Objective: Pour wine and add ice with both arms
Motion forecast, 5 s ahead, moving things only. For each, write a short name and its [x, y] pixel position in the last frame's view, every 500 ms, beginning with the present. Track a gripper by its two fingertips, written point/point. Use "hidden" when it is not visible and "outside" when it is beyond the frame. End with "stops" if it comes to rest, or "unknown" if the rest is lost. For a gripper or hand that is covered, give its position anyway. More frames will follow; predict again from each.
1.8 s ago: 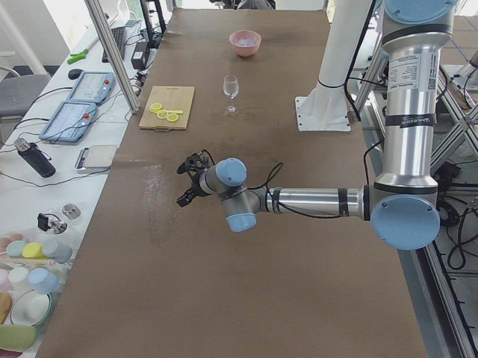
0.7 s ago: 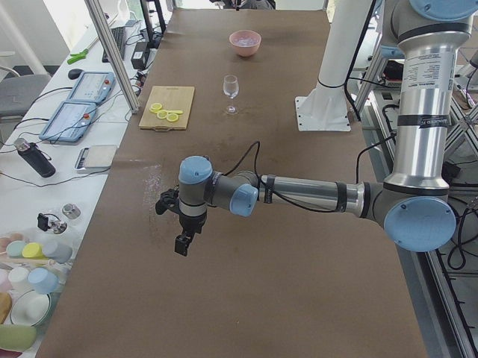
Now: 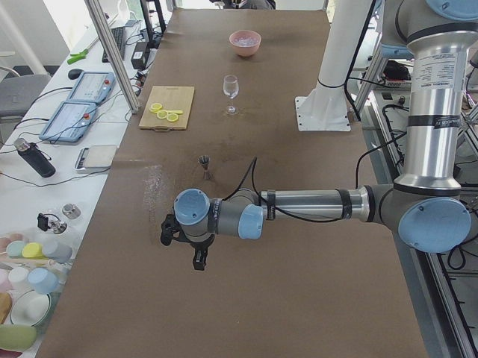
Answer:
clear ice cube: [246, 42] [246, 42] [246, 42] [246, 42] [246, 42] [246, 42] [246, 42] [246, 42] [246, 42] [240, 41] [232, 39]
robot's left gripper: [203, 263]/[208, 237] [202, 259]/[207, 233] [200, 256]/[206, 230] stops
robot's right gripper: [237, 12]/[235, 6] [234, 12]/[234, 8] [237, 23]/[238, 18] [241, 39]/[243, 32] [243, 44]/[245, 38] [244, 45]/[245, 41] [245, 46]/[246, 42] [246, 46]/[247, 42] [246, 45]/[246, 43] [241, 41]/[242, 40] [234, 39]/[234, 38]

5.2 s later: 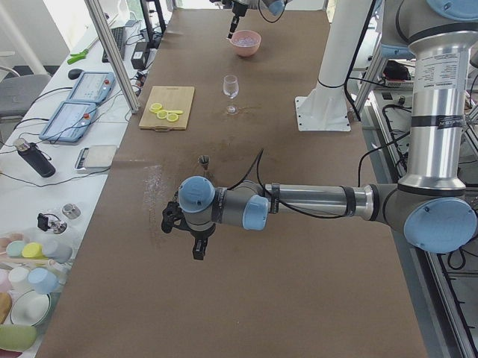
clear ice cube: [229, 39] [228, 51] [228, 63] [229, 72] [230, 76] [231, 77] [231, 78] [231, 79] [231, 86] [231, 93] [231, 93]
robot's left gripper: [202, 253]/[208, 227] [202, 253]/[208, 227] [202, 254]/[208, 228] [203, 255]/[209, 229] [208, 259]/[213, 232] [208, 259]/[213, 233] [210, 259]/[215, 233] [211, 259]/[215, 232] [211, 255]/[215, 229] [214, 244]/[217, 218] [219, 247]/[221, 221]
robot's right gripper: [229, 41]/[230, 40] [227, 52]/[228, 50] [230, 65]/[231, 63] [229, 75]/[231, 73] [232, 79]/[233, 76] [232, 79]/[234, 77] [232, 80]/[235, 75] [232, 80]/[237, 71] [226, 72]/[230, 63] [216, 58]/[219, 48] [211, 36]/[211, 26]

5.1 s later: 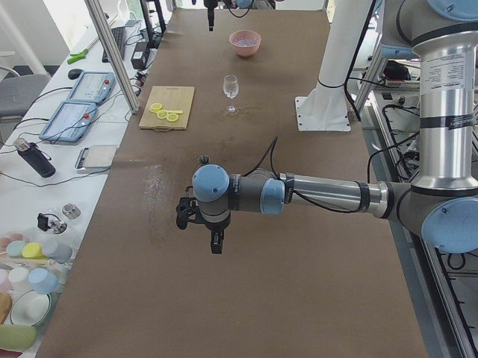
robot's right gripper: [212, 33]/[211, 23] [222, 18]/[219, 9] [240, 14]/[237, 6] [244, 9]/[242, 2] [238, 9]/[238, 2] [239, 10]/[239, 4] [238, 9]/[238, 3] [237, 7]/[236, 1] stops

